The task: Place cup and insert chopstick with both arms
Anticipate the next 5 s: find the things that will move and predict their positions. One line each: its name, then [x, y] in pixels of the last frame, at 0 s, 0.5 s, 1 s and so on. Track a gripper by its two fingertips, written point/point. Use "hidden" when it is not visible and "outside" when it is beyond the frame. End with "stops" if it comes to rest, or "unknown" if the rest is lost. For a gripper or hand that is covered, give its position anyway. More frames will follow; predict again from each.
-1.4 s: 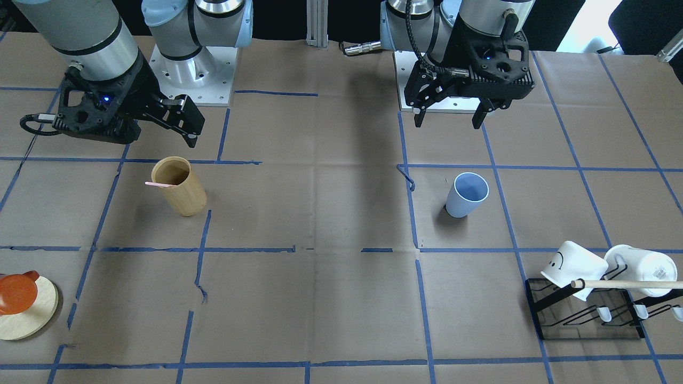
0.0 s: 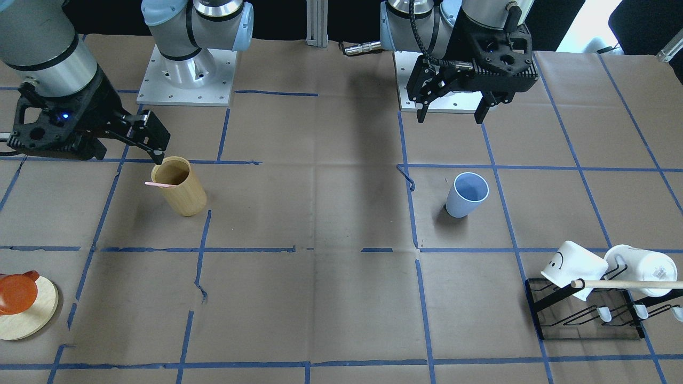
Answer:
light blue cup: [466, 195] [466, 195] [466, 195] [466, 196] [465, 197] [464, 198] [417, 211] [365, 226] [323, 237] [319, 238] [318, 238]
pink chopstick: [165, 186] [165, 186] [165, 186] [167, 184] [170, 180] [173, 177] [167, 159] [160, 139] [155, 123] [158, 125] [195, 144]
robot's left gripper: [474, 121]/[422, 120] [474, 133]/[425, 131] [476, 162]/[434, 162] [467, 184]/[432, 183] [464, 188]/[438, 188] [452, 192]/[451, 192] [410, 207]/[408, 207] [330, 223]/[329, 223] [308, 229]/[306, 229] [319, 224]/[295, 229] [376, 199]/[327, 200]
robot's right gripper: [162, 158]/[108, 153] [154, 180]/[104, 174] [171, 194]/[127, 188] [171, 193]/[136, 189] [160, 189]/[157, 188] [150, 177]/[147, 176] [128, 146]/[124, 146] [121, 119]/[117, 119] [127, 123]/[123, 122] [130, 126]/[126, 126] [138, 132]/[134, 132]

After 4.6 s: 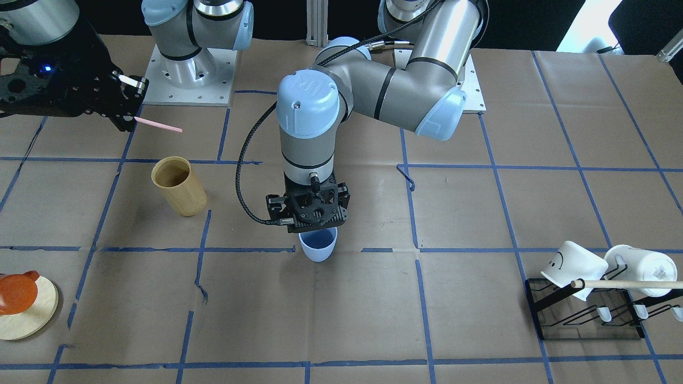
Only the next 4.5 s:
pink chopstick: [158, 125] [201, 147] [245, 170] [275, 186] hidden hidden hidden hidden hidden [312, 245]
robot's left gripper: [324, 222]/[294, 228] [390, 192]/[340, 191] [466, 143]/[411, 139] [480, 134]/[426, 131] stops
robot's right gripper: [131, 126]/[127, 126] [142, 136]/[138, 136] [200, 175]/[195, 174] [295, 203]/[291, 202] [321, 226]/[317, 225] [313, 235]/[309, 234] [313, 244]/[309, 243] [317, 252]/[302, 249] [311, 243]/[261, 231] [232, 182]/[174, 174]

